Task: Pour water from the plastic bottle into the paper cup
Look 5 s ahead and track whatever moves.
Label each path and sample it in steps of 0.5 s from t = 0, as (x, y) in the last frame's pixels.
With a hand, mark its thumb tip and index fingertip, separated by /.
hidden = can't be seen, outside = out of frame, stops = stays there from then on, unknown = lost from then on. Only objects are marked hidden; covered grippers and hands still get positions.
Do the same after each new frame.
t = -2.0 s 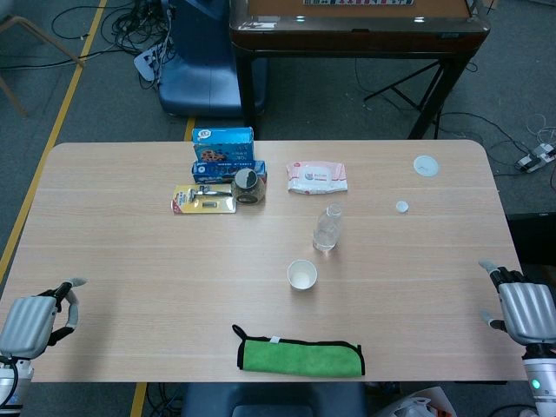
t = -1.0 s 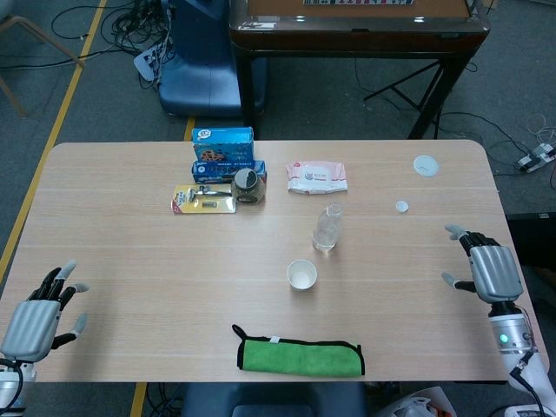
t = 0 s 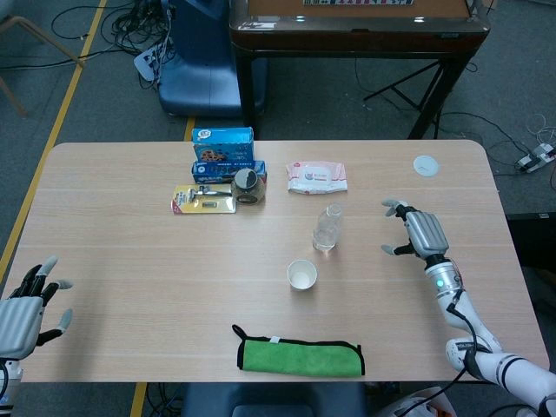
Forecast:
right robot hand: (381, 247)/(381, 203) (355, 246)/(352, 203) (337, 248)/(334, 204) (325, 248)/(321, 206) (319, 250)/(315, 209) (316, 252)/(315, 214) (316, 250)/(316, 216) (322, 244)/(320, 213) (331, 243)/(320, 215) (334, 243)/(321, 220) (338, 243)/(323, 223)

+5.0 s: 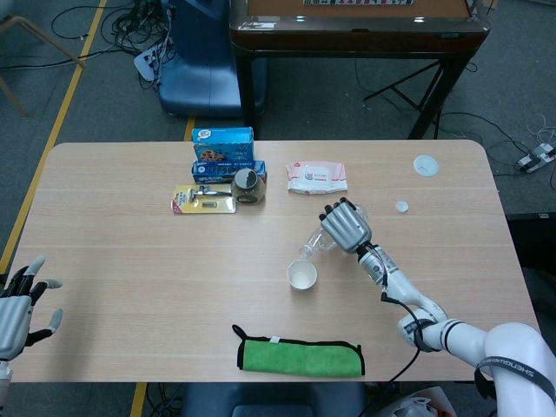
clear plastic bottle: (335, 231) (337, 229) (337, 228) (335, 227) (336, 224) (337, 225) (339, 232) (341, 238) (346, 236) (347, 240) (346, 242)
right robot hand: (338, 243)/(323, 223) (339, 243)/(324, 224) (338, 243)/(321, 225) (335, 243)/(317, 226) (336, 241)/(318, 224) (338, 241)/(321, 223) (342, 246)/(327, 225) (343, 252)/(332, 224) (340, 253)/(338, 219) (340, 257)/(341, 222) (341, 260)/(341, 224)

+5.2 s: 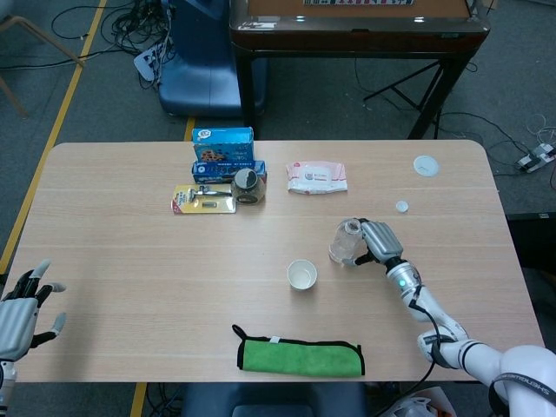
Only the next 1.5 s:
left robot hand: (64, 314)/(66, 288) (64, 314)/(66, 288) (69, 315)/(71, 289) (80, 312)/(83, 287)
right robot hand: (341, 261)/(341, 224) (350, 257)/(346, 216) (391, 267)/(384, 222) (432, 289)/(428, 245)

